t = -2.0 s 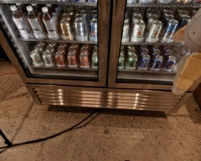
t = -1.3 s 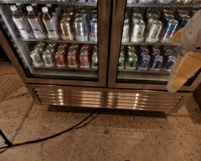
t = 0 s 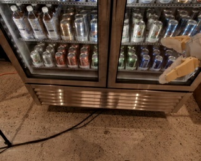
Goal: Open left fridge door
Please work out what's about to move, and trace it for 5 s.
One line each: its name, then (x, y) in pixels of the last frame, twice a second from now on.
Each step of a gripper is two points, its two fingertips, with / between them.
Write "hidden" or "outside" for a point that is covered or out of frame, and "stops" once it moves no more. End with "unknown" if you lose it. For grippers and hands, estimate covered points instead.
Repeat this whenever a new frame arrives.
steel-framed glass fridge door: (58, 41) (58, 41) (58, 41) (58, 41) (58, 41) (58, 41) (58, 41) (61, 41) (68, 42) (67, 46) (66, 51)
robot gripper: (162, 41)/(161, 81) (157, 42)/(157, 81) (148, 45)/(148, 80) (142, 40)/(141, 75) (138, 39)/(140, 74) (133, 35)/(143, 70) (133, 36)/(142, 70) (134, 31)/(141, 65) (134, 25)/(141, 58) stops

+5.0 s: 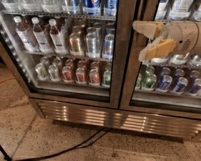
steel-framed glass fridge door: (66, 51) (64, 54) (80, 53) (80, 53) (80, 53) (80, 53) (82, 54) (73, 54) (49, 57) (55, 56) (80, 60)
robot gripper: (134, 25)/(141, 59) (133, 27)/(141, 59) (138, 24)/(141, 58) (138, 24)/(135, 49) (138, 24)/(129, 39) (138, 24)/(131, 36) (128, 29)/(129, 36) (131, 33)/(130, 36) (128, 33)/(128, 36) stops

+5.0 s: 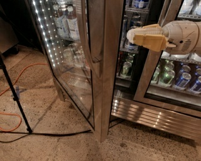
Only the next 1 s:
steel-framed glass fridge door: (80, 60) (90, 61) (35, 63)

